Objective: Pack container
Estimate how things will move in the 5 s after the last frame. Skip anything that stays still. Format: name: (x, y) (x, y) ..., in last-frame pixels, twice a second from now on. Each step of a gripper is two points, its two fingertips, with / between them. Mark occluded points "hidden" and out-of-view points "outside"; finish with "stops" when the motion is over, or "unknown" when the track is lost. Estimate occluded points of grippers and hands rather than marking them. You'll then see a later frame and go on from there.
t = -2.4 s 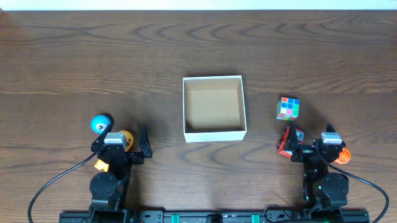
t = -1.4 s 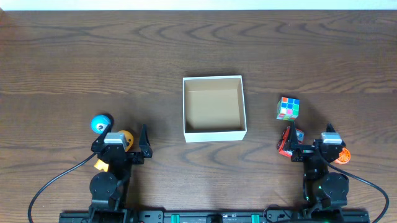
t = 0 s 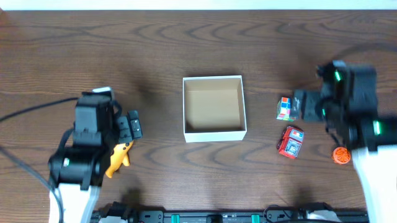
multicolored puzzle cube: (288, 108) (288, 108) (288, 108) (286, 108) (285, 108) (284, 108) hidden hidden (228, 97) (228, 100) (228, 101)
robot's right gripper: (292, 96)/(328, 98) (284, 87)/(315, 93) (277, 95)/(305, 102) (272, 107)/(298, 115) (276, 108)/(292, 113) (277, 97)/(294, 100) (230, 73)/(249, 70) (214, 92)/(231, 92) (219, 100)/(236, 100) (218, 100)/(237, 101) (220, 95)/(239, 96)

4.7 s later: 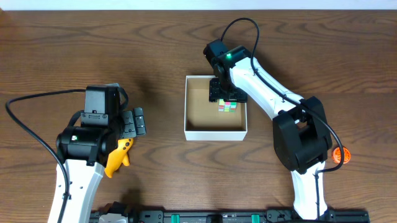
multicolored puzzle cube: (228, 101) (228, 101) (228, 101) (228, 101) (231, 100) (233, 99) (235, 98) stops
robot's right gripper: (218, 100)/(237, 100) (221, 85)/(240, 85) (212, 102)/(214, 102) (212, 108)/(213, 108) (219, 103)/(219, 103) (222, 101)/(222, 100) (221, 94)/(223, 93) (222, 93)/(226, 92) (241, 71)/(263, 71) (307, 94)/(346, 99) (293, 128)/(325, 142)

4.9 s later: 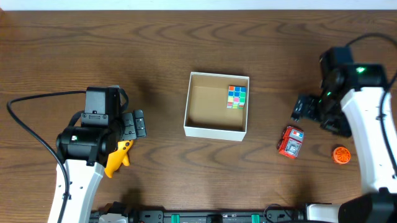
red toy truck: (291, 142) (291, 142) (292, 144) (292, 146) (292, 144) (288, 116) (246, 72) (225, 81) (216, 90) (212, 100) (210, 102)
robot's right gripper: (297, 121)/(331, 134) (283, 129)/(310, 145) (283, 137)/(305, 153) (287, 140)/(300, 150) (286, 140)/(300, 150) (279, 108)/(296, 115) (238, 77)/(257, 80) (216, 73)/(234, 76) (208, 85)/(225, 88) (204, 97)/(220, 101) (202, 100)/(218, 103)

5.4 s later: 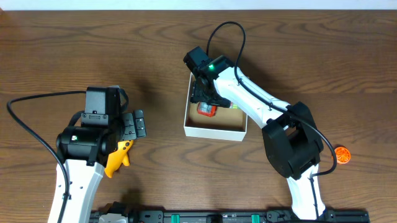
robot's right gripper: (199, 99)/(222, 103) (202, 95)/(225, 98) (205, 93)/(220, 91) (204, 98)/(207, 97) (201, 109)/(203, 109) (198, 111)/(199, 111) (197, 113)/(197, 113) (201, 113)/(201, 113) (206, 110)/(206, 110) (214, 109)/(214, 109) (217, 116)/(219, 115)

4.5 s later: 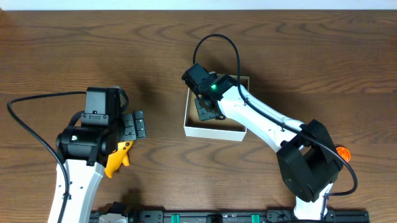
robot's right gripper: (214, 109)/(214, 109) (217, 116)/(219, 115) (210, 122)/(215, 120) (301, 81)/(336, 97) (339, 121)/(363, 148) (335, 139)/(352, 166) (336, 141)/(352, 167) (331, 145)/(346, 167) (334, 150)/(342, 162) (327, 138)/(338, 148) (256, 87)/(271, 88)

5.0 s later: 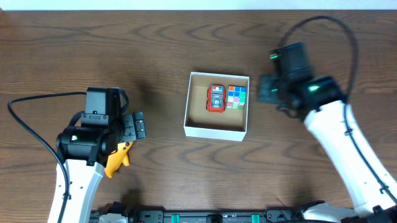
robot's left gripper: (104, 126)/(138, 122) (104, 126)/(138, 122) (104, 126)/(138, 122) (104, 126)/(138, 122) (104, 126)/(138, 122) (104, 126)/(138, 122) (104, 126)/(138, 122) (104, 126)/(138, 122) (104, 126)/(138, 124) (89, 114)/(125, 112) (74, 121)/(105, 113)
robot's right gripper: (256, 87)/(271, 88) (211, 95)/(225, 90) (201, 90)/(214, 84) (198, 89)/(211, 83) (196, 93)/(209, 90) (196, 93)/(208, 90) (191, 93)/(211, 87) (187, 91)/(208, 85) (198, 82)/(221, 76) (313, 50)/(344, 73) (309, 68)/(339, 88)

